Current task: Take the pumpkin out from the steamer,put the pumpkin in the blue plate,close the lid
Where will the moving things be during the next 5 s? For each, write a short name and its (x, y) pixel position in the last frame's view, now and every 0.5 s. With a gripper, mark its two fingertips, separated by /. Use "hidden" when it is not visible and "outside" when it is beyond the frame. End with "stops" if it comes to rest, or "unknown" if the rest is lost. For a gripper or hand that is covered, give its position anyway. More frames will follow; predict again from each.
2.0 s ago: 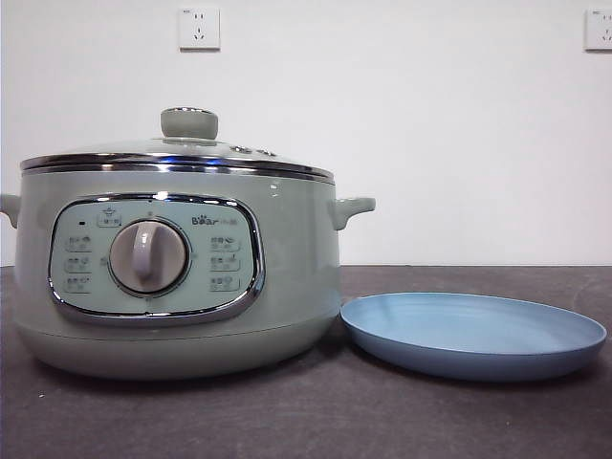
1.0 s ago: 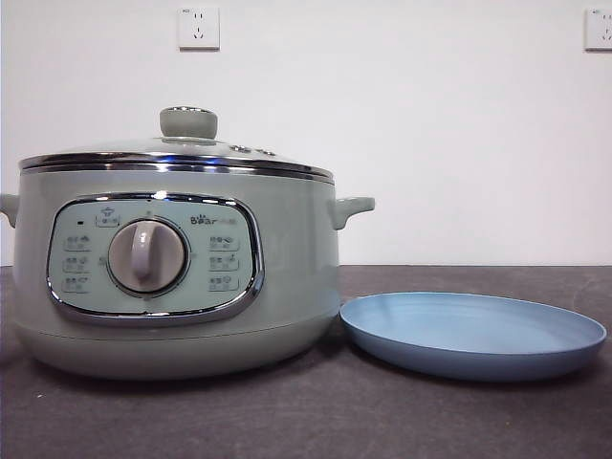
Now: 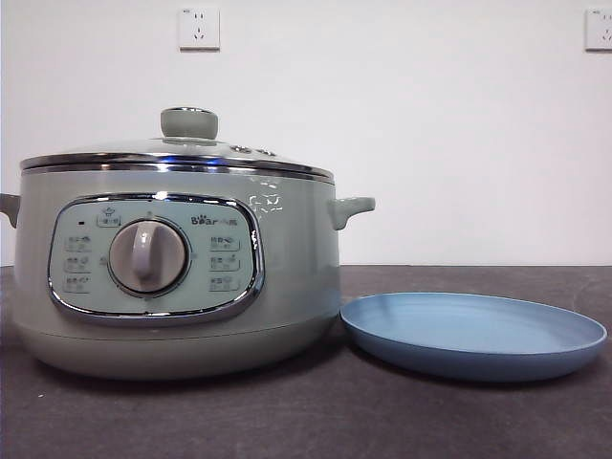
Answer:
glass lid with knob: (178, 151) (178, 151) (178, 151) (178, 151) (178, 151) (178, 151) (175, 145) (122, 26) hidden hidden hidden
left gripper: outside outside outside (108, 56)/(167, 10) (162, 135)/(229, 118) (164, 139)/(227, 135) (168, 135)/(221, 134) outside outside outside outside
right gripper: outside outside (521, 0)/(607, 17) outside outside outside outside (478, 0)/(554, 10) (339, 0)/(411, 56) (172, 83)/(256, 119) (159, 203)/(234, 223)

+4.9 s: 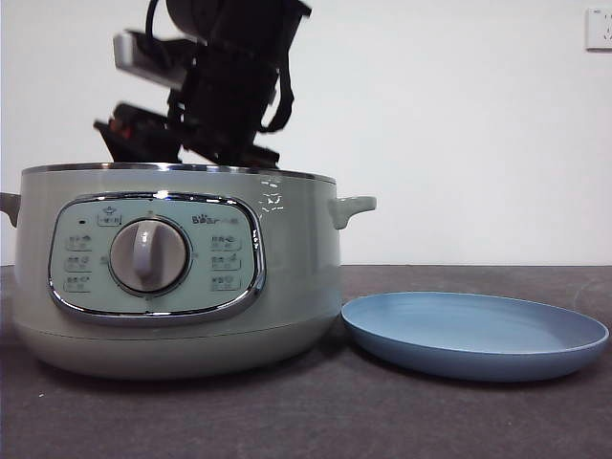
glass lid with knob: hidden hidden (81, 2) (66, 3) (62, 3) (80, 8) (156, 121) (172, 144) (178, 143) (177, 143) (172, 144)
orange pumpkin: hidden (321, 93) (498, 131) (488, 247) (479, 294) (481, 310) stops
left gripper: outside outside outside outside outside outside (148, 94)/(201, 95) (167, 129)/(217, 131) (172, 127)/(223, 128) (172, 128)/(224, 129) (167, 131)/(220, 132)
right gripper: (136, 225)/(212, 249) (248, 118)/(320, 125) (439, 145)/(526, 134) (432, 253)/(517, 246) (420, 289)/(506, 286) (424, 186)/(508, 196) (507, 0)/(588, 11) (518, 0)/(603, 13) stops

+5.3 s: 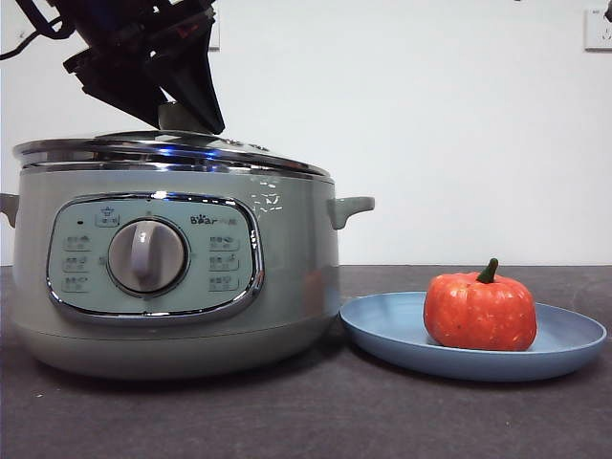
left gripper: (167, 131)/(220, 132) (174, 134)/(226, 134) (168, 136)/(236, 138) (127, 28)/(188, 26) outside outside outside outside outside outside outside

